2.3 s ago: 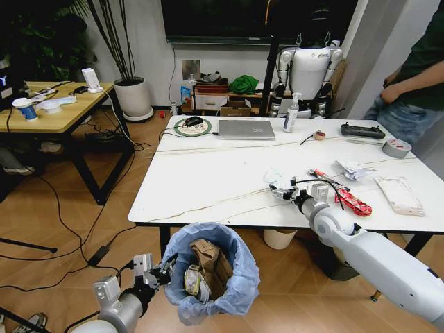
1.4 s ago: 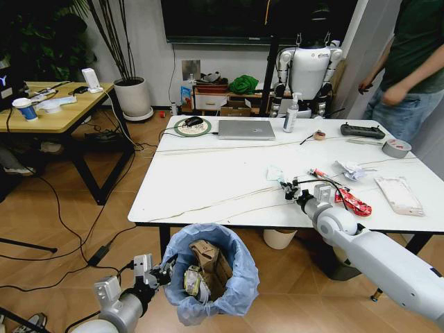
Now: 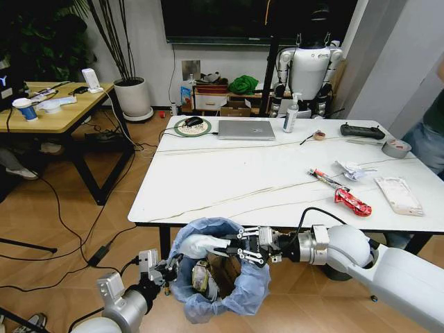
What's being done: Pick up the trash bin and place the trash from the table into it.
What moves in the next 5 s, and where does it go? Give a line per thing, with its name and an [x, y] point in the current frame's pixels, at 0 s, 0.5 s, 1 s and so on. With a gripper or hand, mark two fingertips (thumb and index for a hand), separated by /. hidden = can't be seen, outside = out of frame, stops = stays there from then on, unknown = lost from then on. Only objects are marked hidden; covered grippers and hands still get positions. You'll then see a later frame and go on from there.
trash bin with blue liner: [219, 269] [215, 270] [211, 271] [209, 272] [209, 273] stops
pale blue face mask: [203, 246] [199, 255] [194, 264] [192, 269] [192, 270] [193, 271] stops
white and pink plastic package: [400, 196] [399, 195] [397, 195] [396, 195] [392, 196] [389, 196] [382, 196] [369, 196] [355, 196] [340, 196] [324, 196]
crushed red can: [352, 202] [352, 202] [351, 201] [349, 201] [345, 202] [341, 203] [334, 203] [320, 203] [304, 203] [287, 203] [269, 203]
long narrow snack wrapper: [330, 182] [329, 182] [328, 182] [326, 182] [323, 182] [320, 183] [313, 183] [301, 183] [288, 183] [273, 183] [258, 183]
crumpled white paper: [353, 171] [352, 170] [352, 170] [350, 170] [347, 171] [343, 171] [337, 171] [325, 171] [311, 171] [297, 171] [282, 171]
robot's left gripper: [182, 251]/[183, 251] [180, 253]/[181, 253] [175, 255]/[175, 255] [171, 254]/[172, 254] [173, 258]/[174, 258] stops
robot's right gripper: [219, 243]/[218, 249] [223, 224]/[220, 250] [276, 158]/[257, 172] [375, 174]/[348, 176] [389, 210]/[360, 211] [382, 215]/[356, 216] stops

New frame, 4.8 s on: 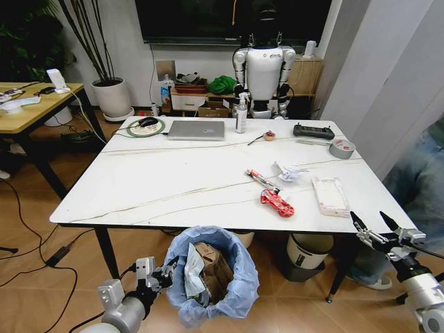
trash bin with blue liner: [212, 275] [212, 276] [211, 277] [207, 277] [203, 279] [202, 279] [202, 277] [202, 275] [201, 273] stops
pale blue face mask: [195, 272] [195, 273] [193, 274] [189, 274] [186, 276] [184, 275] [184, 273] [183, 272] [183, 270] stops
white and pink plastic package: [331, 196] [313, 195] [303, 195] [304, 196] [305, 196] [305, 196] [305, 195] [305, 195] [300, 192] [296, 192] [296, 192]
crushed red can: [277, 203] [258, 203] [247, 203] stops
long narrow snack wrapper: [265, 183] [249, 183] [239, 183] stops
crumpled white paper: [289, 171] [272, 171] [263, 171] stops
robot's left gripper: [176, 258]/[177, 258] [176, 259]/[177, 259] [176, 260]/[177, 260] [172, 260]/[173, 260] [167, 262]/[167, 262] [166, 261]/[166, 261] [165, 260]/[166, 260] [165, 259]/[165, 259] [165, 257]/[165, 257] stops
robot's right gripper: [379, 214]/[355, 214] [378, 215]/[353, 216] [370, 201]/[344, 206] [358, 188]/[330, 183] [328, 179]/[308, 175] [316, 183]/[298, 181] [319, 188]/[300, 187] [321, 192]/[302, 192] [314, 192]/[306, 192] [311, 190]/[310, 190] [312, 181]/[311, 181]

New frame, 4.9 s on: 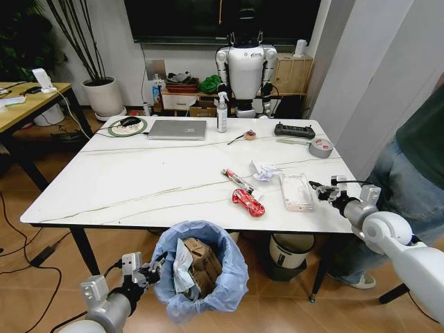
white and pink plastic package: [296, 192] [296, 192] [296, 192] [296, 191] [290, 191] [284, 192] [279, 192] stops
robot's left gripper: [165, 254]/[165, 254] [164, 256]/[165, 256] [163, 257]/[164, 257] [163, 256]/[163, 256] [162, 255]/[163, 255] [162, 254]/[163, 254] [162, 254]/[163, 254] [163, 253]/[164, 253] [160, 253]/[161, 253] [155, 252]/[156, 251] [156, 251]/[157, 251]
robot's right gripper: [311, 183]/[311, 183] [314, 185]/[306, 182] [318, 191]/[303, 185] [311, 193]/[295, 188] [303, 192]/[290, 188] [297, 199]/[292, 199] [293, 200]/[293, 200] [304, 183]/[304, 183] [305, 178]/[298, 177] [300, 177]/[286, 174] [297, 182]/[282, 179]

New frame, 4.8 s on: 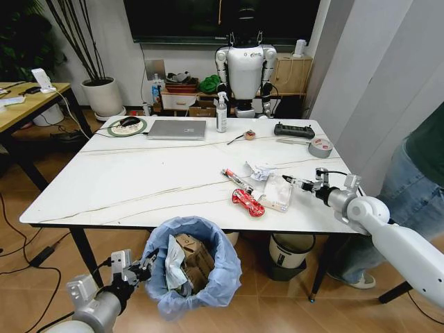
trash bin with blue liner: [193, 267] [193, 267] [194, 267] [194, 266] [194, 265] [194, 264] [199, 270] [206, 272] [209, 271] stops
pale blue face mask: [176, 264] [176, 264] [176, 263] [176, 262] [177, 262] [177, 261] [182, 266] [188, 268] [190, 267] stops
white and pink plastic package: [277, 192] [277, 192] [276, 192] [273, 192] [269, 192] [265, 191] [285, 185] [287, 166] [252, 168] [224, 189] [211, 207]
robot's left gripper: [156, 251]/[157, 251] [156, 251]/[157, 251] [157, 251]/[158, 251] [157, 250]/[158, 250] [157, 249]/[158, 249] [158, 249]/[158, 249] [162, 253]/[163, 253] [170, 254]/[170, 254] stops
robot's right gripper: [300, 180]/[285, 177] [293, 184]/[277, 181] [290, 182]/[275, 180] [286, 184]/[271, 182] [281, 184]/[275, 183] [278, 184]/[278, 184] [297, 177]/[297, 177] [314, 156]/[314, 156] [274, 148]/[274, 148] [244, 167]/[243, 167] [232, 185]/[232, 185]

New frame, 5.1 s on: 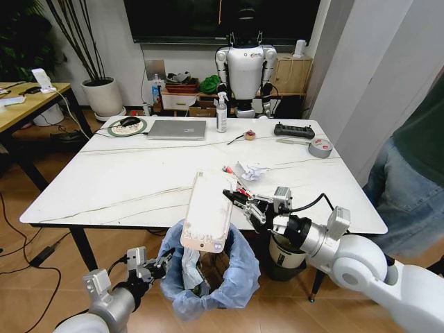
trash bin with blue liner: [210, 268] [209, 267] [209, 265] [206, 270] [201, 276] [196, 276] [197, 274] [197, 273] [197, 272] [199, 271] [201, 269]
pale blue face mask: [191, 264] [191, 263] [190, 262] [187, 267] [183, 273] [178, 272] [178, 271] [178, 270] [178, 269] [180, 268] [183, 267]
white and pink plastic package: [209, 211] [207, 235] [205, 260] [202, 275] [197, 282] [193, 281] [193, 279] [193, 278] [192, 277] [194, 276] [197, 275]
crushed red can: [248, 203] [248, 203] [248, 203] [248, 203] [248, 203] [248, 203] [248, 202] [249, 202] [249, 201] [244, 189] [229, 197]
hand on the left: outside outside [389, 137]/[386, 142] [391, 137]/[388, 142] [393, 138]/[391, 142] outside [392, 129]/[390, 134] [374, 124]/[372, 129] [355, 119]/[355, 124] [353, 118]/[353, 124] [356, 116]/[357, 122]
robot's left gripper: [172, 250]/[172, 250] [173, 251]/[174, 251] [171, 250]/[172, 250] [170, 255]/[171, 255] [164, 260]/[164, 260] [161, 260]/[161, 259] [161, 257]/[162, 257] [161, 257]/[161, 256] [161, 256]/[161, 256] [162, 255]/[162, 255] [166, 253]/[166, 253]
robot's right gripper: [229, 190]/[229, 190] [219, 209]/[219, 209] [219, 215]/[214, 224] [240, 175]/[225, 188] [268, 183]/[248, 191] [266, 199]/[246, 209] [265, 202]/[246, 211] [265, 203]/[246, 212] [260, 205]/[248, 210] [259, 196]/[250, 200] [232, 197]/[224, 206]

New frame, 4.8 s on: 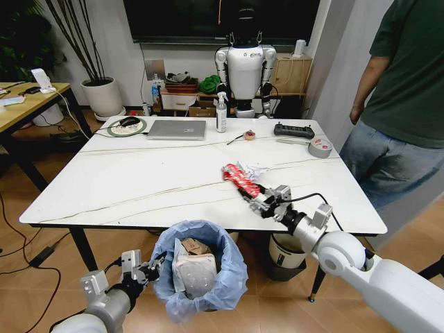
crushed red can: [241, 180] [211, 222] [199, 239] [200, 253] [198, 276] [195, 290] stops
long narrow snack wrapper: [238, 183] [238, 183] [238, 183] [238, 183] [238, 183] [238, 183] [238, 183] [238, 183] [238, 182] [236, 180] [218, 172]
robot's right gripper: [250, 186]/[242, 191] [214, 228]/[207, 242] [212, 235]/[205, 251] [214, 233]/[205, 256] [229, 195]/[211, 219] [258, 177]/[236, 183] [262, 183]/[241, 188] [260, 188]/[240, 193] [253, 188]/[242, 191] [244, 189]/[244, 189] [230, 185]/[230, 185]

